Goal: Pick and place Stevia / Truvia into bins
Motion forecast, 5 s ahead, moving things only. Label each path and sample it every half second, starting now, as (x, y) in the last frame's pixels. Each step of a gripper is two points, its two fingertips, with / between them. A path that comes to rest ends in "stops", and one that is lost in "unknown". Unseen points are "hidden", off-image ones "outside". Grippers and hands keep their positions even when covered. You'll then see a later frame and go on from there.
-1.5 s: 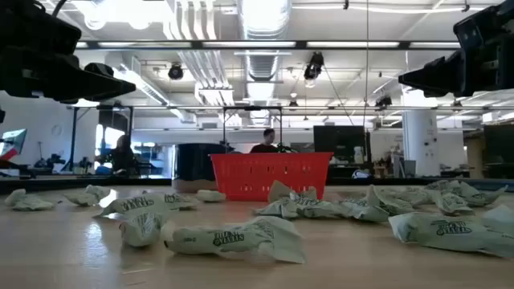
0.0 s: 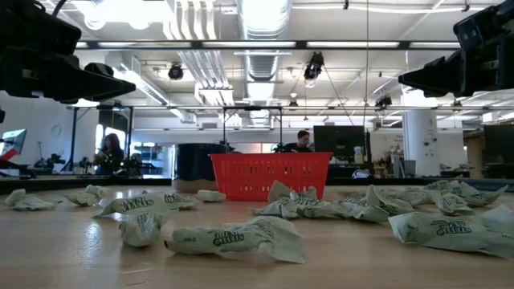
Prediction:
pale green stevia packet: (87, 196) (87, 196) (87, 196) (87, 196) (87, 196) (87, 196) (87, 196) (86, 195) (85, 193) (102, 183) (114, 165)
robot's left gripper: (130, 99)/(118, 99) (130, 99)/(118, 99) (135, 63)/(124, 55) (135, 60)/(125, 51) (139, 71)/(130, 63) (125, 125)/(113, 124) (109, 166)/(95, 173) (102, 165)/(88, 168) (97, 191)/(82, 197) (96, 196)/(90, 199) (177, 119)/(177, 119)
robot's right gripper: (402, 81)/(399, 82) (402, 79)/(399, 81) (401, 78)/(399, 83) (402, 78)/(399, 84) (400, 69)/(397, 73) (396, 41)/(392, 44) (383, 52)/(379, 55) (372, 64)/(365, 69) stops

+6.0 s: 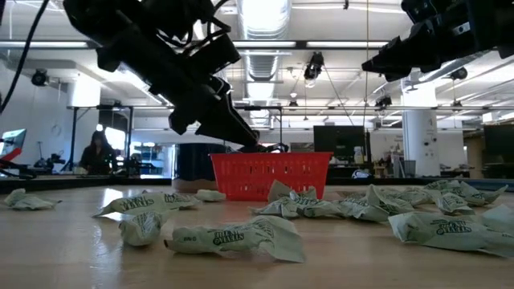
pale green stevia packet: (443, 188) (443, 188) (443, 188) (403, 150) (363, 112) (305, 102) hidden hidden hidden hidden hidden
pale green stevia packet: (30, 201) (30, 201) (30, 201) (30, 201) (30, 201) (30, 201) (30, 201) (30, 201) (30, 201) (101, 152) (190, 92)
robot's left gripper: (252, 138)/(253, 143) (207, 95)/(199, 95) (179, 78)/(164, 76) (175, 78)/(160, 75) (172, 86)/(158, 86) (148, 119)/(133, 122) (140, 127)/(126, 130) (60, 173)/(39, 175) (30, 206)/outside (42, 200)/(41, 201) (193, 97)/(193, 97)
robot's right gripper: (372, 67)/(364, 72) (420, 138)/(412, 141) (443, 179)/(437, 179) (444, 198)/(442, 198) (395, 140)/(395, 140) (303, 112)/(303, 112) (283, 123)/(282, 122) (302, 99)/(297, 98) (328, 73)/(320, 74) (436, 62)/(422, 69) (492, 124)/(483, 126)

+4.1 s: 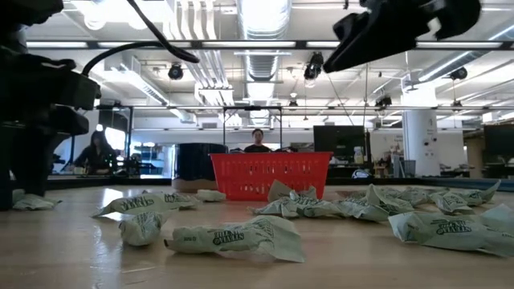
pale green stevia packet: (30, 201) (119, 140) (190, 92) hidden hidden hidden hidden hidden hidden hidden hidden
pale green stevia packet: (466, 196) (466, 196) (466, 196) (466, 196) (466, 196) (466, 196) (467, 195) (464, 191) (451, 175) (436, 153) (360, 117)
robot's left gripper: (27, 211)/outside (75, 182)/(74, 182) (210, 90)/(210, 91) (242, 126)/(242, 126) (255, 139)/(255, 143) (230, 87)/(222, 85) (206, 49)/(189, 43) (197, 37)/(176, 30) (194, 39)/(173, 31) (191, 42)/(169, 35) (175, 67)/(152, 61)
robot's right gripper: (339, 67)/(330, 70) (464, 62)/(449, 70) (496, 145)/(486, 145) (486, 156)/(478, 155) (469, 150)/(460, 147) (492, 189)/(482, 182) (488, 200)/(475, 189) (483, 199)/(476, 195) (486, 201)/(486, 201) (452, 153)/(452, 153) (372, 115)/(372, 115)

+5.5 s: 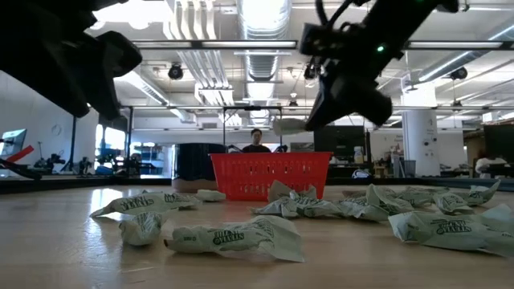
pale green stevia packet: hidden hidden hidden hidden hidden (42, 153) (197, 114) (251, 132) (259, 148) hidden hidden
robot's left gripper: (113, 115)/(88, 112) (100, 127)/(76, 126) outside outside outside (3, 163)/(3, 163) (211, 108)/(211, 108) (253, 132)/(253, 132) (254, 137)/(252, 141) (226, 118)/(222, 121) (195, 115)/(186, 117)
robot's right gripper: (306, 129)/(306, 129) (302, 144)/(302, 141) (311, 115)/(307, 111) (338, 79)/(329, 80) (341, 73)/(332, 74) (340, 74)/(332, 74) (360, 94)/(354, 95) (394, 114)/(389, 114) (438, 157)/(432, 153) (453, 177)/(444, 172) (475, 185)/(463, 183)

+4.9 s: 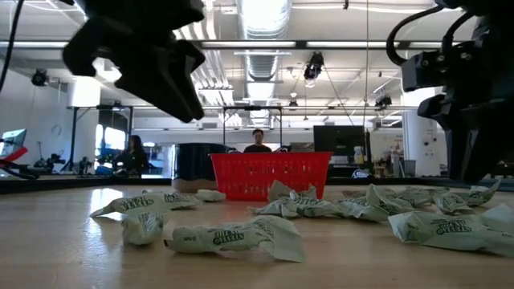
pale green stevia packet: (481, 195) (479, 196) (451, 177) (395, 136) (329, 116) hidden hidden hidden hidden hidden hidden
robot's left gripper: (199, 116)/(190, 119) (193, 114)/(184, 116) (190, 113)/(180, 115) (178, 117)/(167, 119) (146, 114)/(129, 114) (140, 113)/(122, 113) (140, 121)/(122, 121) (129, 184)/(111, 189) (142, 192)/(124, 198) (139, 211)/(124, 218) (123, 213)/(123, 213)
robot's right gripper: (468, 183)/(457, 180) (486, 197)/(474, 193) (487, 198)/(487, 198) (423, 147)/(423, 147) (318, 109)/(318, 109) (295, 139)/(295, 139) (295, 132)/(294, 128) (309, 98)/(306, 96) (314, 91)/(310, 91) stops

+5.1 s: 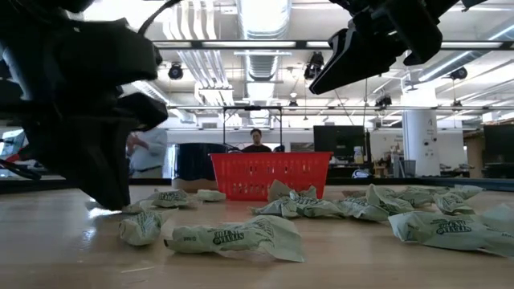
pale green stevia packet: (121, 206) (194, 122) hidden hidden hidden hidden hidden hidden hidden hidden hidden
pale green stevia packet: (462, 193) (462, 193) (462, 193) (462, 193) (462, 193) (462, 193) (460, 192) (457, 191) (455, 190) (377, 134) (315, 89)
robot's left gripper: (120, 205)/(120, 205) (197, 121)/(197, 121) (250, 124)/(250, 124) (250, 125)/(248, 127) (226, 143)/(221, 147) (207, 126)/(196, 127) (189, 82)/(174, 78) (188, 81)/(172, 78) (186, 83)/(171, 80) (167, 108)/(152, 107) (163, 114)/(148, 113)
robot's right gripper: (315, 91)/(312, 91) (315, 92)/(313, 92) (320, 97)/(317, 97) (322, 100)/(319, 100) (413, 147)/(407, 146) (439, 170)/(431, 168) (454, 189)/(444, 185) (461, 201)/(451, 196) (455, 193)/(454, 193) (364, 122)/(364, 122) (306, 102)/(306, 102)

